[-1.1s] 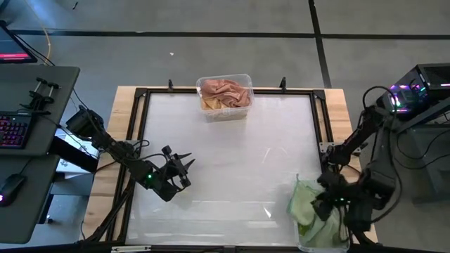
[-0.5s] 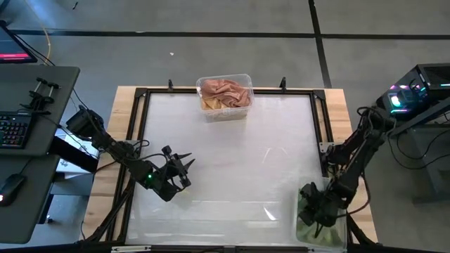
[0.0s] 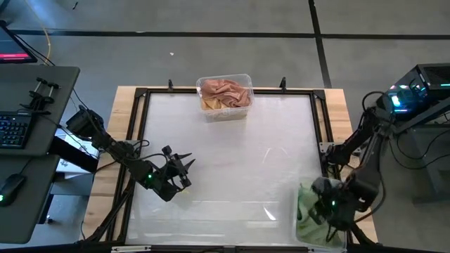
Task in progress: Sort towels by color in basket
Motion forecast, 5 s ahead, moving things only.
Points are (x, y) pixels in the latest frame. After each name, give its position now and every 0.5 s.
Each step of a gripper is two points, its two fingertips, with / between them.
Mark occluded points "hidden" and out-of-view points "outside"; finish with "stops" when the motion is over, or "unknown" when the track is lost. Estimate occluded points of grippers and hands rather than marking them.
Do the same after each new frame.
green towel: (318, 217) (321, 210) (317, 206) (306, 205) (302, 198) (300, 194) (300, 194) (301, 193) (306, 190) stops
clear plastic basket: (320, 216) (323, 210) (319, 208) (309, 207) (304, 199) (302, 193) (302, 193) (303, 192) (308, 188) stops
robot's left gripper: (192, 154)/(195, 158) (193, 153)/(196, 157) (194, 154)/(197, 159) (195, 154)/(197, 159) (195, 154)/(197, 159) (195, 154)/(198, 159) (197, 153)/(200, 158) (201, 155)/(204, 161) (201, 155)/(204, 161) (210, 159)/(211, 163) (180, 128)/(180, 129)
robot's right gripper: (317, 211)/(321, 207) (303, 167)/(309, 164) (292, 179)/(296, 175) (292, 188)/(296, 184) (287, 184)/(292, 180) (291, 164)/(296, 160) (244, 187)/(245, 181) (255, 186)/(256, 179) (241, 184)/(242, 177) (253, 160)/(254, 157) (273, 145)/(273, 144)

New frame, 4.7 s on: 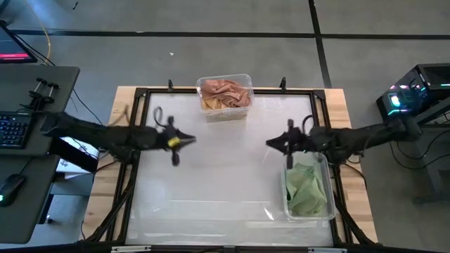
robot's left gripper: (198, 141)/(199, 143) (175, 132)/(175, 132) (176, 141)/(176, 141) stops
robot's right gripper: (265, 144)/(265, 143) (272, 148)/(272, 147) (274, 154)/(274, 153) (284, 149)/(284, 148) stops

